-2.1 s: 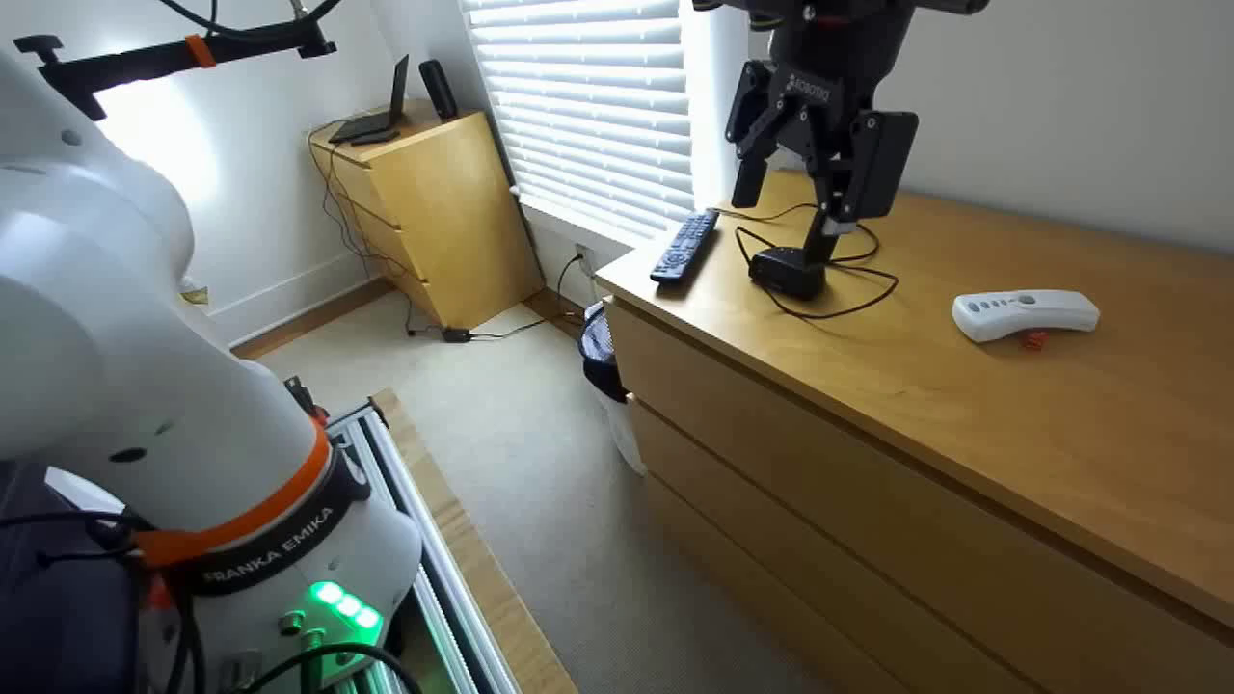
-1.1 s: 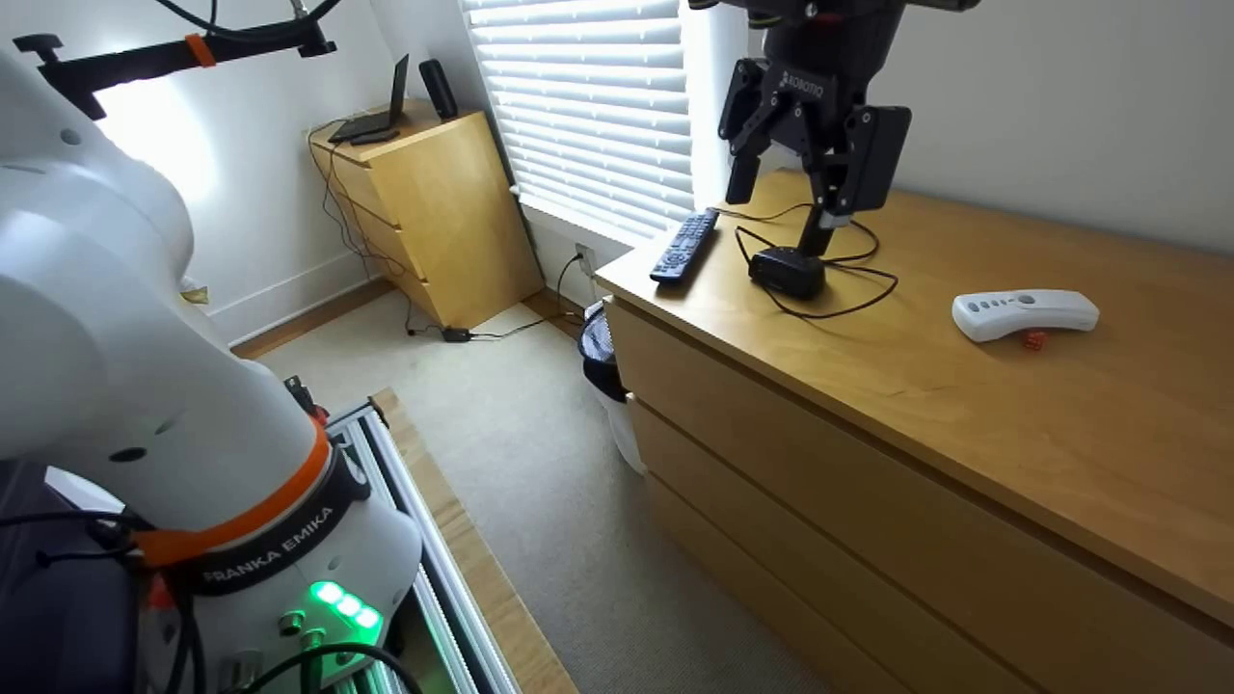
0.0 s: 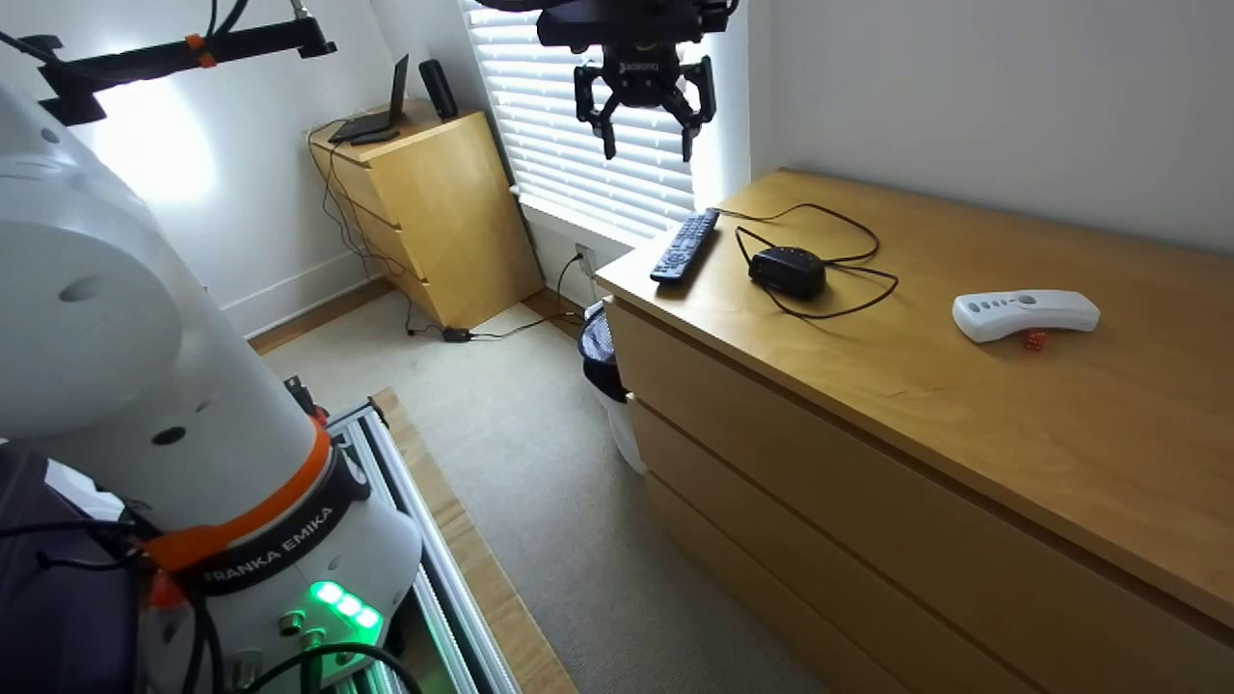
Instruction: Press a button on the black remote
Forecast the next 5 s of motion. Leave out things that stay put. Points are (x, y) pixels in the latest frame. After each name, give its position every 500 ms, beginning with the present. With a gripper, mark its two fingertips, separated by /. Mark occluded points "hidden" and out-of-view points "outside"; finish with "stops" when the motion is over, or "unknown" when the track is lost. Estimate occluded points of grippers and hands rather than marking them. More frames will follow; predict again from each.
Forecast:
gripper: (686, 159)/(615, 159) (679, 135)/(611, 146) (680, 134)/(612, 147) (663, 135)/(605, 148) (662, 160)/(641, 165) (664, 180)/(663, 180) (670, 190)/(670, 190) (681, 196)/(681, 196) (686, 205)/(686, 205) stops

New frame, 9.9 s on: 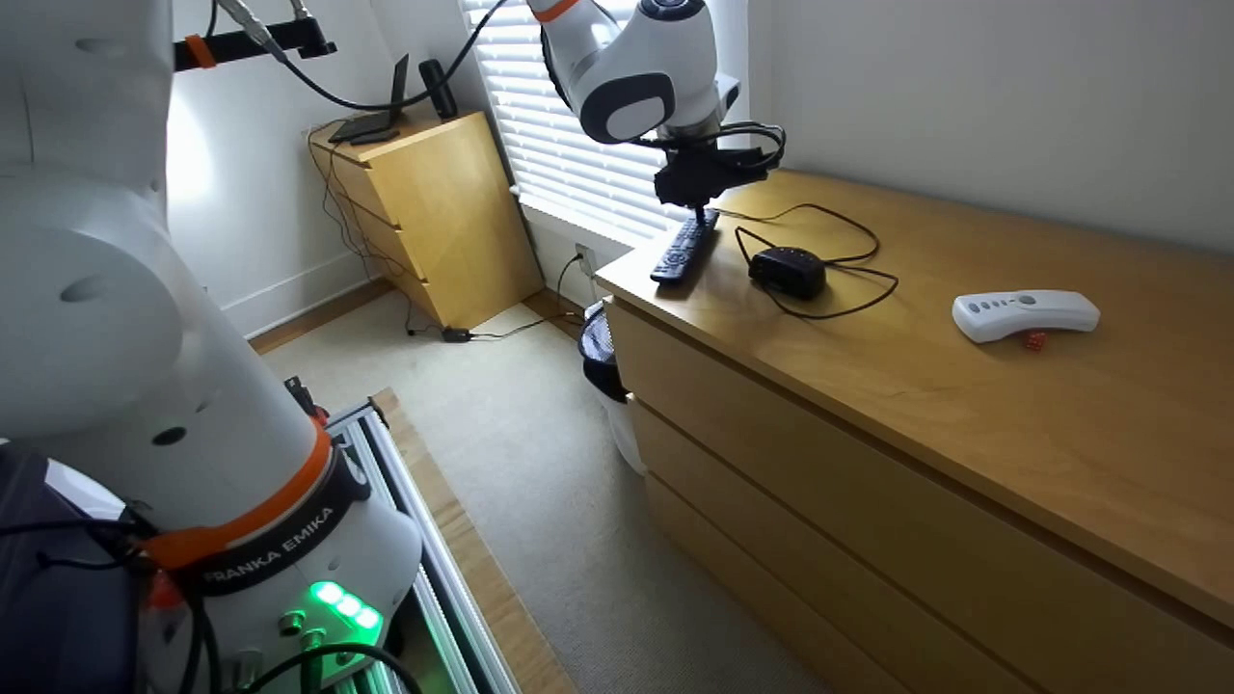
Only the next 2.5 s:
gripper: (699, 215)/(699, 215) (700, 215)/(699, 215) (700, 215)/(700, 215) (702, 189)/(702, 189) (714, 157)/(689, 160) (756, 103)/(686, 106)

